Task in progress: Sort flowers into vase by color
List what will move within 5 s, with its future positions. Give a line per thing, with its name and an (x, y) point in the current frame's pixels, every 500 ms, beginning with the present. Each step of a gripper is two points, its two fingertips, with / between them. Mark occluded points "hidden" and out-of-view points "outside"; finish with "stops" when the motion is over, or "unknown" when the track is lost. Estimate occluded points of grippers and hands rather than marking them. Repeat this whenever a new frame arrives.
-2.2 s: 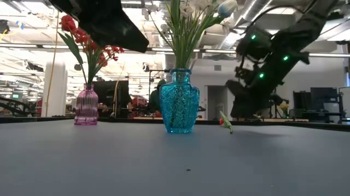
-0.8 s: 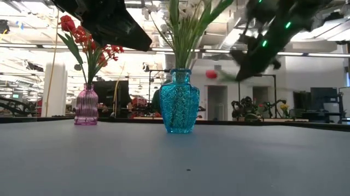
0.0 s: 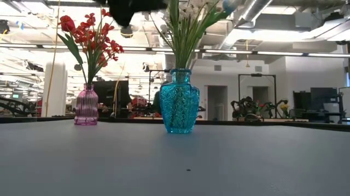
red tulip with green stem: hidden hidden hidden hidden hidden hidden (108, 4) (113, 11) (117, 20) (121, 29) (121, 31)
robot's left gripper: (166, 7)/outside outside outside outside outside outside outside (114, 25)/(114, 25) (116, 48)/(116, 48) stops
robot's right gripper: outside outside outside outside outside outside outside outside/(184, 5) outside/(186, 9) outside/(185, 9) outside/(185, 12)

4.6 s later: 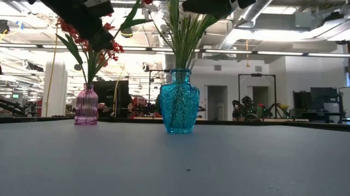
red tulip with green stem: (121, 30) (121, 32) (121, 33) (120, 34) (119, 35) (118, 38) (120, 36) (118, 39) (110, 33) (107, 34) (107, 40)
bunch of red flowers: (90, 52) (90, 53) (90, 53) (89, 53) (87, 53) (78, 53) (92, 52) (84, 53) (90, 53) stops
robot's left gripper: (113, 48)/(113, 48) (113, 50)/(113, 50) (113, 50)/(113, 50) (114, 49)/(114, 49) (110, 53)/(110, 53) (110, 57)/(110, 57) (113, 54)/(113, 54) (111, 58)/(111, 58) (109, 51)/(109, 51) (101, 53)/(101, 53) (101, 57)/(101, 57)
robot's right gripper: outside/(185, 9) (193, 2)/(186, 14) (195, 5)/(187, 16) (195, 8)/(187, 19) (195, 9)/(187, 19) (197, 13)/(189, 23) (196, 14)/(188, 24) (197, 16)/(189, 25) stops

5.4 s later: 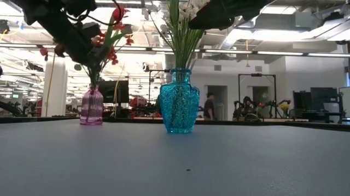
robot's left gripper: (100, 70)/(100, 70) (99, 77)/(99, 77) (99, 79)/(99, 79) (98, 76)/(102, 77) (96, 67)/(100, 68) (97, 62)/(97, 59) (115, 11)/(111, 2) outside (89, 48)/(81, 42) (105, 59)/(100, 55) (93, 71)/(90, 68)
robot's right gripper: (199, 18)/(191, 28) (198, 18)/(190, 27) (198, 18)/(190, 28) (200, 18)/(192, 27) (204, 13)/(195, 23) outside/(203, 12) outside outside outside/(244, 12) (254, 38)/(254, 39) (266, 54)/(266, 55)

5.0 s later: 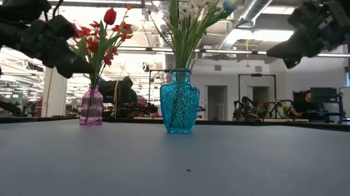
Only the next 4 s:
robot's left gripper: (93, 71)/(90, 68) (90, 65)/(89, 61) stops
robot's right gripper: (266, 54)/(266, 55) (274, 56)/(274, 56) (274, 65)/(273, 66) stops

